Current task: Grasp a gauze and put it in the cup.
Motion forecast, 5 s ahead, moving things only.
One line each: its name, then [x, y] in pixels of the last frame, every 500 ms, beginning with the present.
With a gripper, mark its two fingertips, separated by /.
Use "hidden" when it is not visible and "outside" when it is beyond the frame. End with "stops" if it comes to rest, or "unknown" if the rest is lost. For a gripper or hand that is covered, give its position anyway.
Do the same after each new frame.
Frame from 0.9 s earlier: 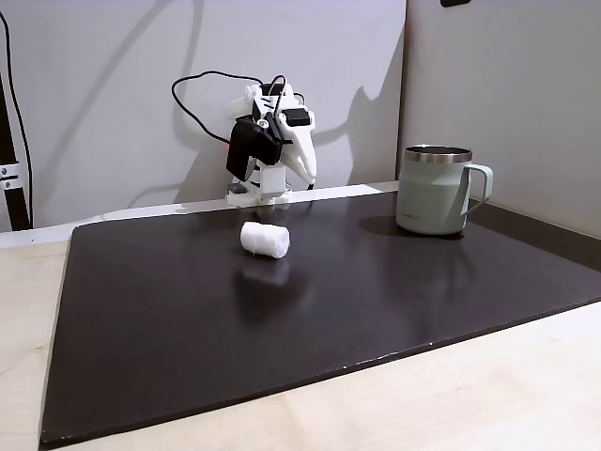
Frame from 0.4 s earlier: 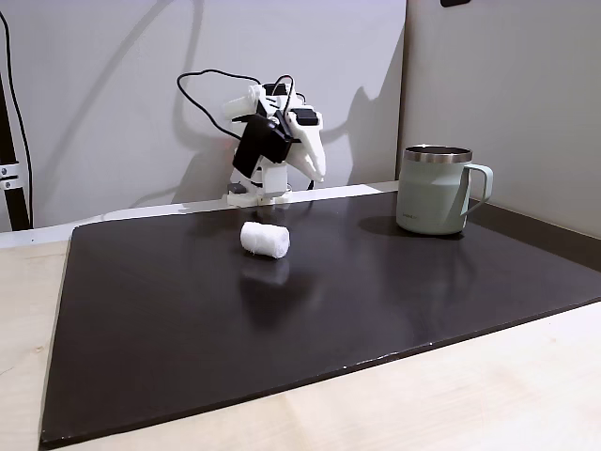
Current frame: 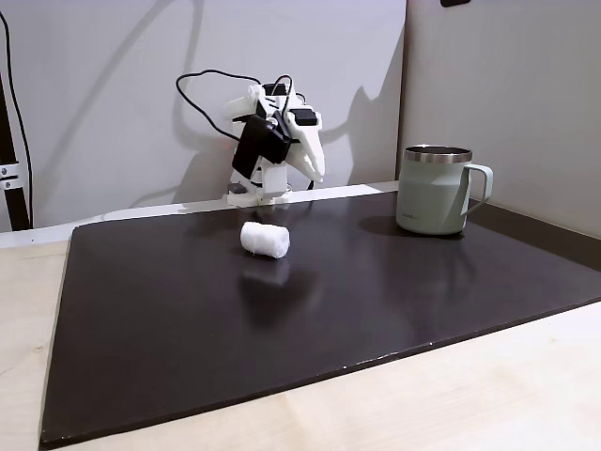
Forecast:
white gauze roll: [265, 240] [265, 240] [265, 240] [265, 240] [265, 240] [265, 240] [269, 238] [267, 220] [269, 167] [292, 106] [377, 88]
white robot gripper: [322, 179]/[316, 180] [307, 161]/[302, 160] [285, 135]/[288, 139] [248, 148]/[278, 152] [243, 195]/[274, 196] [244, 235]/[275, 229] [253, 249]/[273, 240] [256, 233]/[268, 224] [257, 180]/[270, 173] [283, 117]/[292, 112] [375, 98]/[372, 94]

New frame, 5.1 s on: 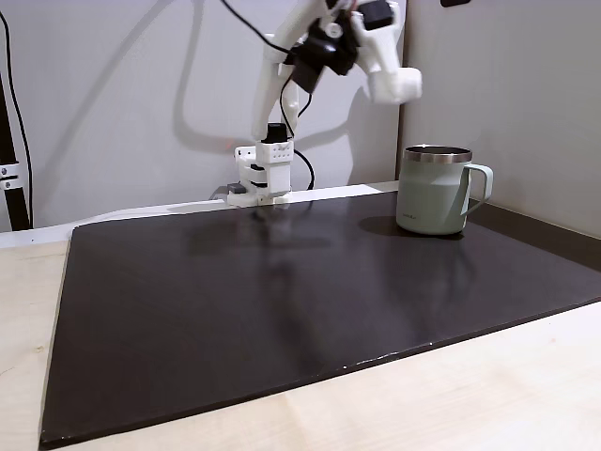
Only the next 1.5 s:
white gauze roll: [395, 86] [441, 120] [442, 125] [439, 130]
white robot gripper: [395, 96]/[390, 92] [449, 130]/[437, 126] [452, 134]/[436, 131] [451, 140]/[431, 136]

